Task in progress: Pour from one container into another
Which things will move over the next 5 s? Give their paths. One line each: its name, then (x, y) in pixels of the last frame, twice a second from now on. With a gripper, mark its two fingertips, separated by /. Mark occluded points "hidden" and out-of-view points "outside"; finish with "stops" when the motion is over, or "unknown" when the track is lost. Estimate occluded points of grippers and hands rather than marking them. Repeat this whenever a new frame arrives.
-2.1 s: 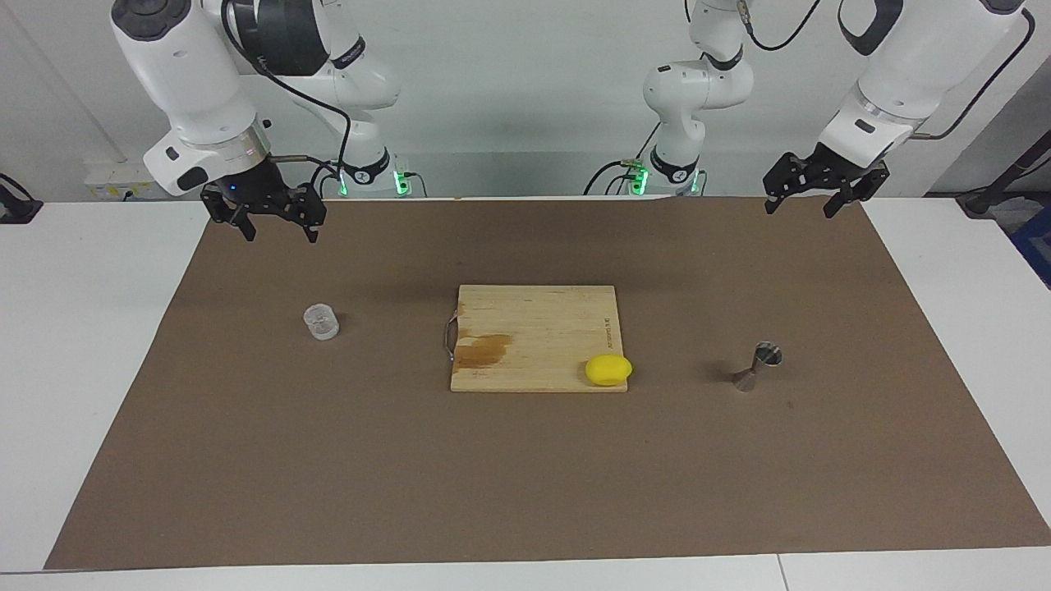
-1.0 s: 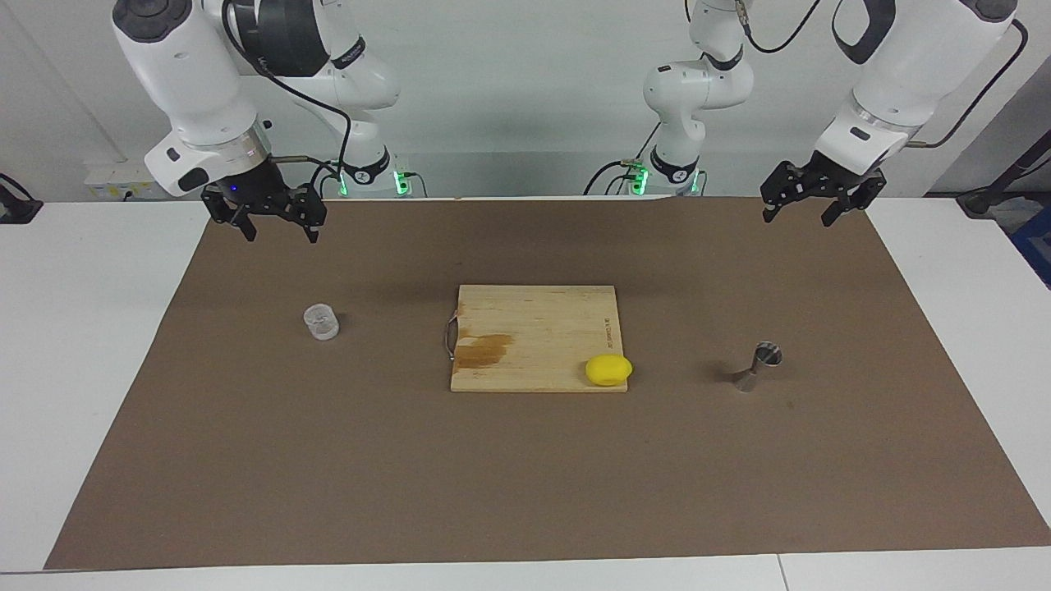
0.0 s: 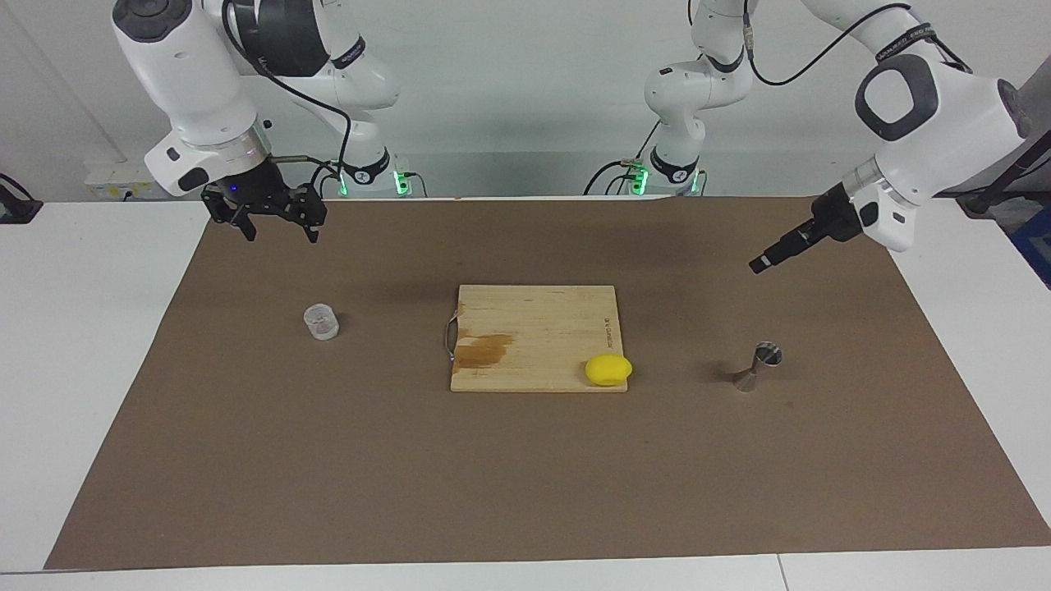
metal jigger: (757, 366) (757, 366) (757, 366) (757, 366) (757, 366) (757, 366) (755, 366) (740, 364) (682, 362) (582, 357) (496, 339)
robot's left gripper: (758, 271)/(779, 255) (792, 324)/(769, 288) (802, 363)/(768, 323) (795, 374)/(760, 335) (784, 373)/(752, 333) (777, 371)/(751, 339) (771, 367)/(753, 345) (762, 364)/(746, 342) (693, 362)/(680, 338) (585, 361)/(574, 336) (497, 339)/(487, 317)

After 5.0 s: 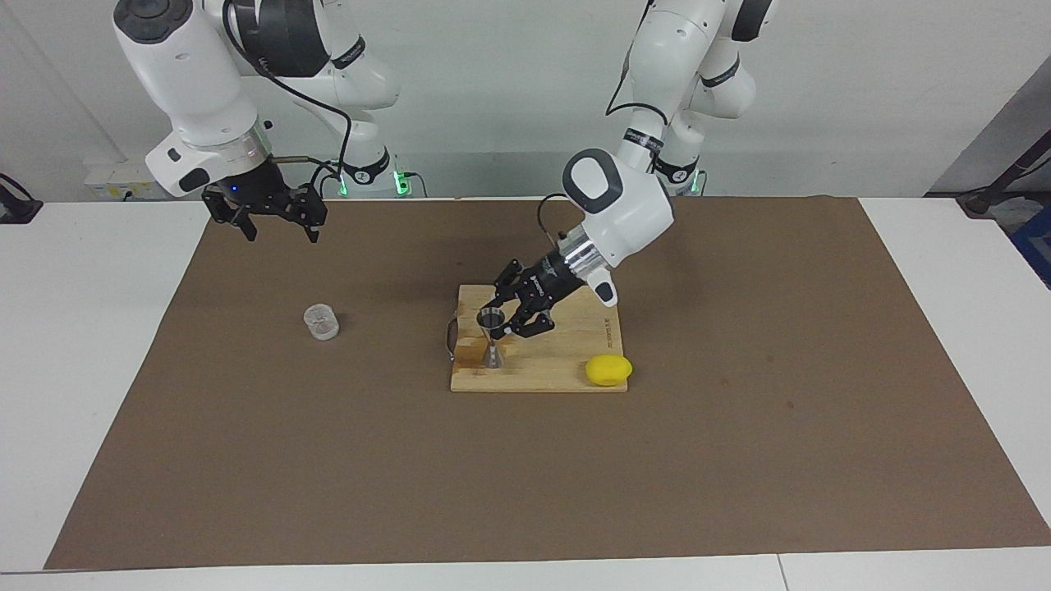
robot's left gripper: (494, 338)/(485, 317) (490, 339)/(480, 319) (485, 334)/(475, 314) (484, 333)/(474, 314) (492, 338)/(476, 309) (499, 329)/(479, 292) (563, 317)/(552, 282) (712, 355)/(697, 323) (755, 315)/(782, 290) (763, 240)/(816, 236) (776, 214)/(831, 213)
robot's right gripper: (256, 236)/(313, 238) (256, 236)/(314, 238) (256, 236)/(314, 238) (256, 236)/(314, 238) (256, 236)/(314, 238) (256, 236)/(314, 238) (242, 235)/(295, 242) (260, 232)/(288, 259) (280, 256)/(280, 292) (298, 287)/(283, 326) (299, 306)/(282, 342)

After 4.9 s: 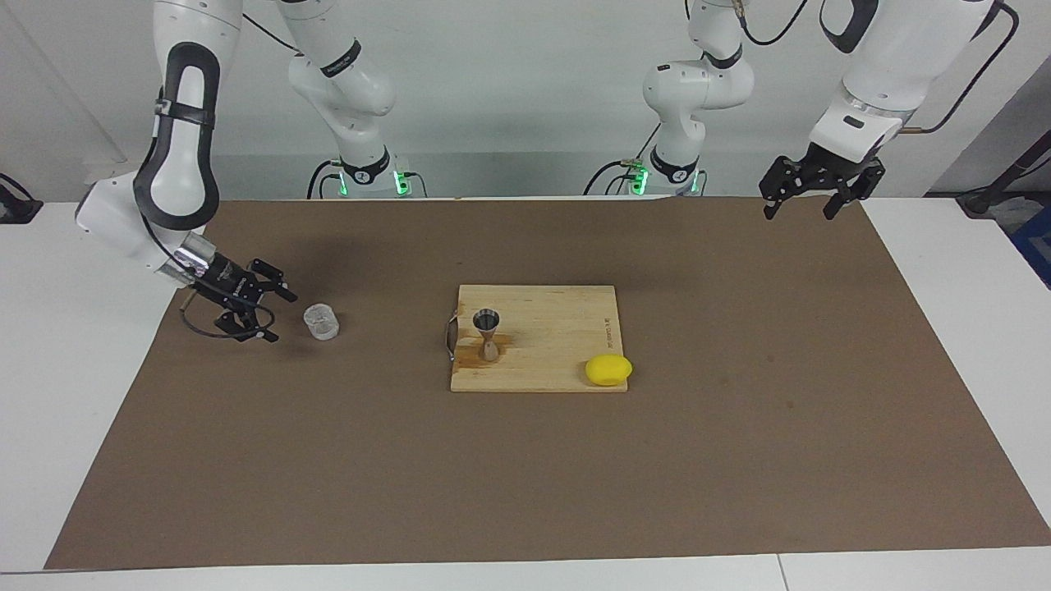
small clear cup: (322, 322) (322, 322) (322, 322) (321, 323) (359, 319) (410, 318) (446, 317) (458, 316) stops
robot's right gripper: (295, 302)/(278, 339) (320, 312)/(304, 347) (331, 313)/(315, 347) (332, 321)/(324, 340) (371, 316)/(364, 337) (416, 316)/(412, 339) (445, 315)/(447, 338) (456, 308)/(463, 330) stops

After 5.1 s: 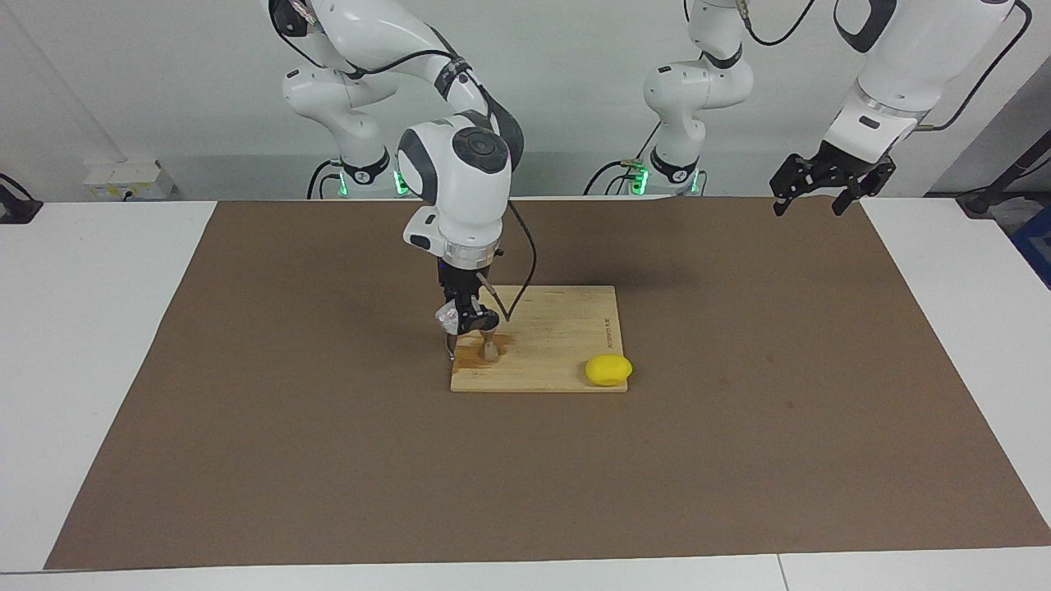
small clear cup: (455, 317) (457, 317) (453, 317) (453, 317) (456, 317) (454, 318) (437, 325) (409, 329) (371, 327) (336, 324) (329, 325)
robot's right gripper: (452, 311)/(463, 331) (453, 311)/(464, 331) (449, 313)/(461, 333) (450, 313)/(460, 333) (456, 311)/(465, 332) (454, 313)/(460, 335) (440, 320)/(441, 343) (410, 332)/(407, 357) (380, 325)/(376, 347) (344, 321)/(341, 342) (338, 315)/(335, 340)

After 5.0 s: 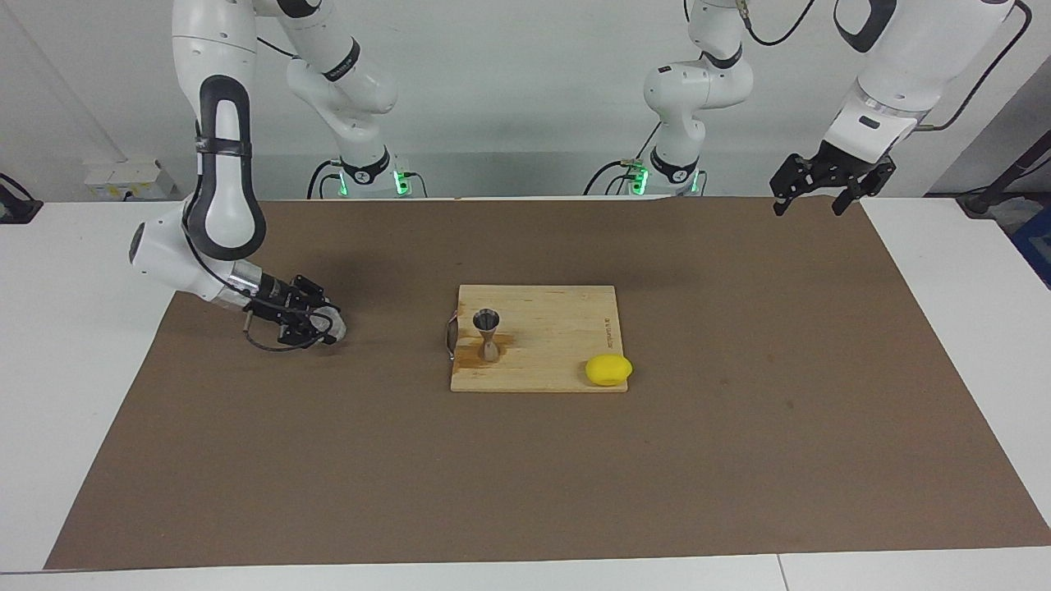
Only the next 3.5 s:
robot's right gripper: (338, 315)/(335, 341) (326, 306)/(320, 341) (338, 300)/(352, 328) (350, 297)/(391, 312) (307, 261)/(360, 267) (278, 226)/(336, 231) (272, 228)/(330, 229) (267, 236)/(325, 232)

